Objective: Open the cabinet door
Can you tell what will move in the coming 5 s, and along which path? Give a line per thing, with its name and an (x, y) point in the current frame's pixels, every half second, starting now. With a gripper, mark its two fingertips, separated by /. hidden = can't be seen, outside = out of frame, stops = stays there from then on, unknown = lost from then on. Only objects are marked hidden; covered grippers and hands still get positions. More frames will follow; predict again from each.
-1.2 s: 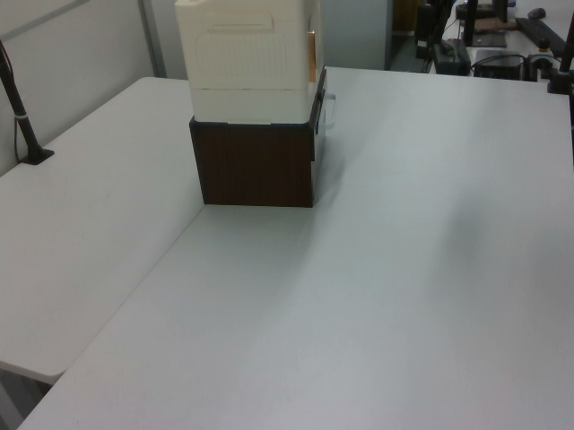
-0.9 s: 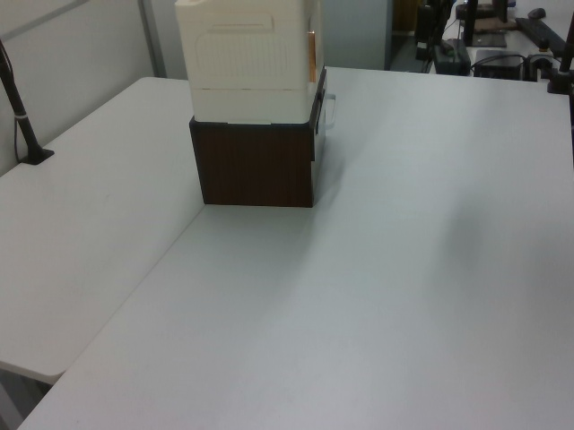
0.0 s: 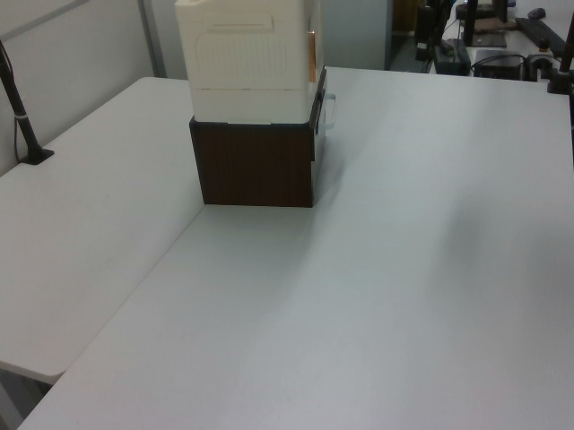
cream cabinet door with copper handle: (313, 39) (313, 39) (313, 39) (313, 39) (313, 39) (313, 39) (312, 39) (310, 39) (309, 39) (324, 38) (345, 36)
gripper: (435, 45)/(422, 60) (424, 40)/(416, 55) (408, 27)/(400, 43) (368, 18)/(362, 31) (347, 33)/(345, 40) (331, 40)/(329, 47) (320, 36)/(317, 44) (310, 41)/(308, 45) (309, 42)/(308, 45) (333, 42)/(332, 45) (371, 37)/(371, 39)

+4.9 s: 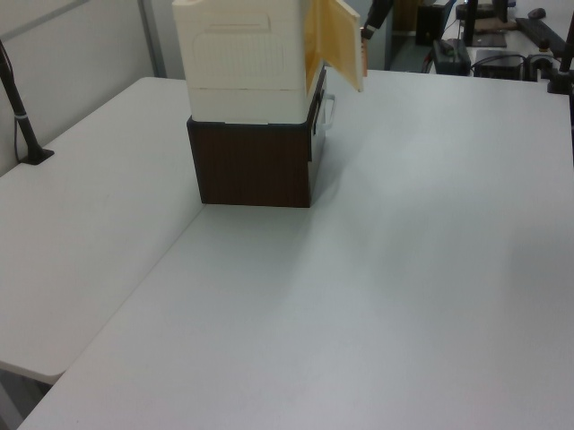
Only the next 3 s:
cream cabinet door with copper handle: (340, 38) (361, 30) (375, 19) (370, 13) stops
gripper: (363, 38)/(363, 40) (416, 26)/(415, 30) (462, 2)/(455, 12) outside (450, 3)/(436, 11) (432, 36)/(420, 50) (426, 47)/(419, 64)

